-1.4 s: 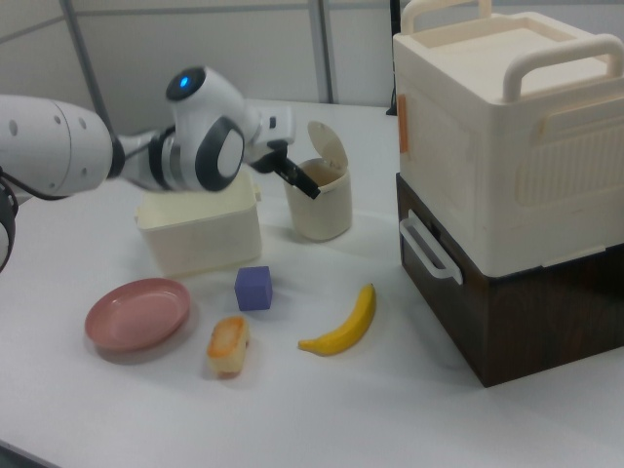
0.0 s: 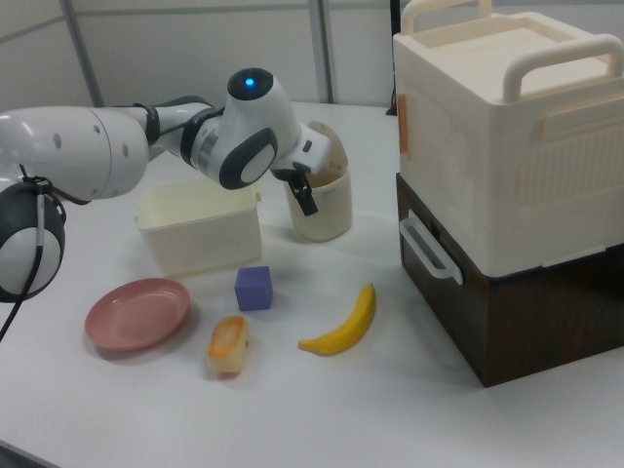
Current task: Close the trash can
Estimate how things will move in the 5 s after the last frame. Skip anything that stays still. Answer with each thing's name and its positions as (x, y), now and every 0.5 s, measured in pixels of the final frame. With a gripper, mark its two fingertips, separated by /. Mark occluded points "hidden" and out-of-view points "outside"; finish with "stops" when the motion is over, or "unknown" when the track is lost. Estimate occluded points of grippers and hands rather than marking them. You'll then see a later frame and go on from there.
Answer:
small cream trash can: (320, 189) (320, 189) (320, 189) (320, 189) (320, 189) (312, 191) (305, 193) (302, 194) (306, 195) (311, 196) (318, 198)
gripper: (313, 212)/(299, 179) (313, 214)/(301, 179) (331, 222)/(323, 185) (325, 234)/(317, 197) (311, 221)/(301, 185) (318, 225)/(310, 189) (322, 229)/(314, 193) (323, 229)/(315, 193) (322, 231)/(315, 195) (316, 238)/(310, 202) (311, 240)/(305, 204)

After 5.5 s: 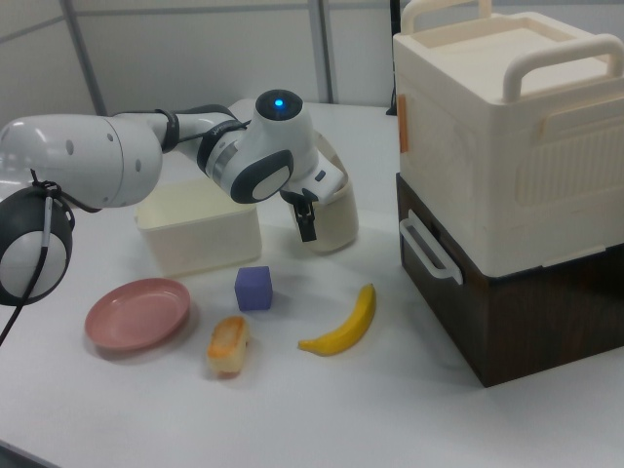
gripper: (311, 239)/(305, 203) (318, 230)/(312, 193) (323, 205)/(315, 167) (332, 163)/(322, 123) (321, 120)/(318, 72) (335, 124)/(323, 79) (298, 155)/(278, 125) (298, 155)/(278, 123) (295, 151)/(270, 120) (278, 149)/(254, 125) (296, 141)/(295, 140)

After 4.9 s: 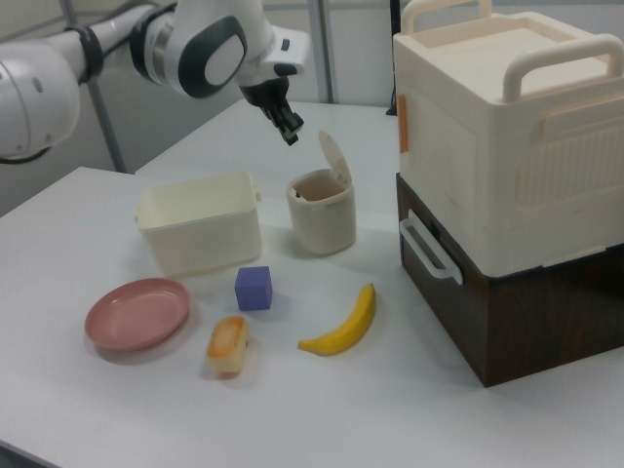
small cream trash can: (323, 201) (323, 201) (323, 201) (323, 201) (323, 201) (322, 202) (322, 204) (322, 207) (322, 211) stops
gripper: (295, 142)/(291, 138) (321, 128)/(321, 127) (336, 111)/(336, 110) (347, 126)/(347, 126) (348, 128)/(348, 128) (346, 138)/(346, 137) (335, 146)/(335, 146) (323, 160)/(323, 160) (307, 172)/(307, 172) (304, 179)/(304, 178) (300, 178)/(300, 178)

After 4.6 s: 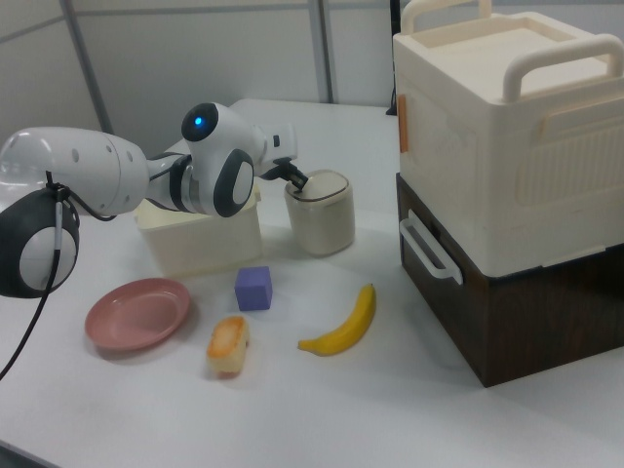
gripper: (303, 179)/(303, 179) (300, 179)/(300, 179) (295, 184)/(295, 184) (298, 180)/(298, 180) (309, 182)/(309, 182) (307, 194)/(307, 194) (307, 198)/(306, 198) (305, 194)/(304, 194) (306, 191)/(306, 191) (312, 191)/(312, 191) (310, 148)/(310, 148)

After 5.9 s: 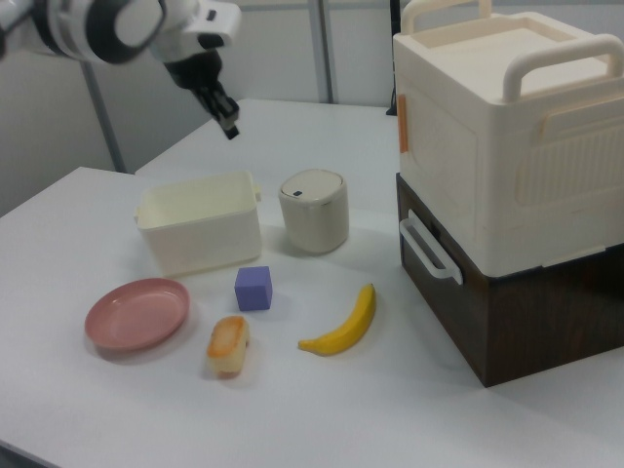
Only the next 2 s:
gripper: (232, 135)/(231, 135) (189, 140)/(180, 134) (198, 147)/(167, 125) (236, 164)/(192, 150) (242, 179)/(200, 164)

